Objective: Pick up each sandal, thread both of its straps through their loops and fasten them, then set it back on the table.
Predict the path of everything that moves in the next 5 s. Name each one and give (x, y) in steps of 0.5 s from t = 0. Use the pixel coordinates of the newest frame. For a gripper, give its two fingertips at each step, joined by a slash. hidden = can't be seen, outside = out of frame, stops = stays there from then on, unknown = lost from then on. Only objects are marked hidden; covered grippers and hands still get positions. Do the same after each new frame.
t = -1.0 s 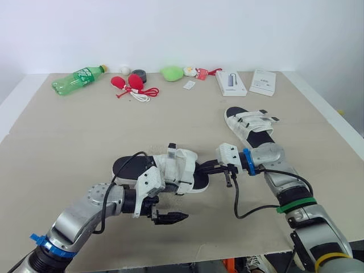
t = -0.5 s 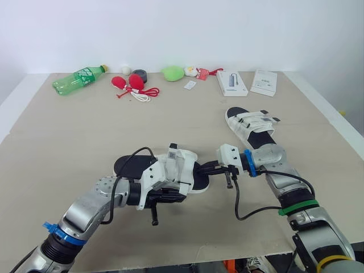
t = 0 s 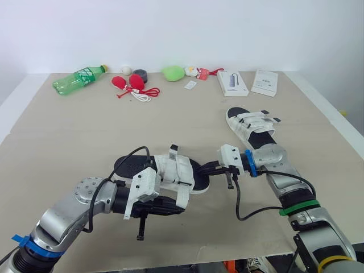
left gripper: (185, 210)/(184, 208) (177, 226)/(178, 204) (159, 217)/(167, 186) (167, 211)/(182, 187) (178, 208)/(191, 190) (178, 192)/(185, 182) (178, 177)/(179, 173) (174, 159)/(173, 156) (187, 151)/(185, 148) (185, 154)/(183, 151) (189, 151)/(187, 146)

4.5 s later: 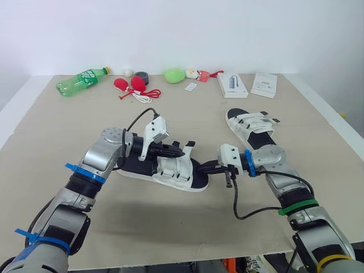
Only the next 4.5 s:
white strap sandal with black insole: (163, 170) (163, 170) (163, 170) (163, 170) (162, 170) (163, 169) (167, 169) (167, 169) (161, 160) (145, 139)
left gripper: (185, 154)/(183, 151) (189, 151)/(187, 146) (193, 147)/(191, 140) (190, 142)/(188, 135) (182, 134)/(180, 129) (169, 135)/(166, 130) (151, 161)/(149, 143) (160, 166)/(164, 139) (163, 151)/(166, 132) (148, 129)/(142, 120)
right gripper: (197, 169)/(198, 172) (197, 169)/(198, 172) (196, 169)/(198, 172) (196, 169)/(197, 172) (195, 169)/(197, 172) (197, 164)/(198, 169) (215, 150)/(215, 165) (229, 154)/(231, 178) (228, 156)/(230, 183) (226, 150)/(225, 178)

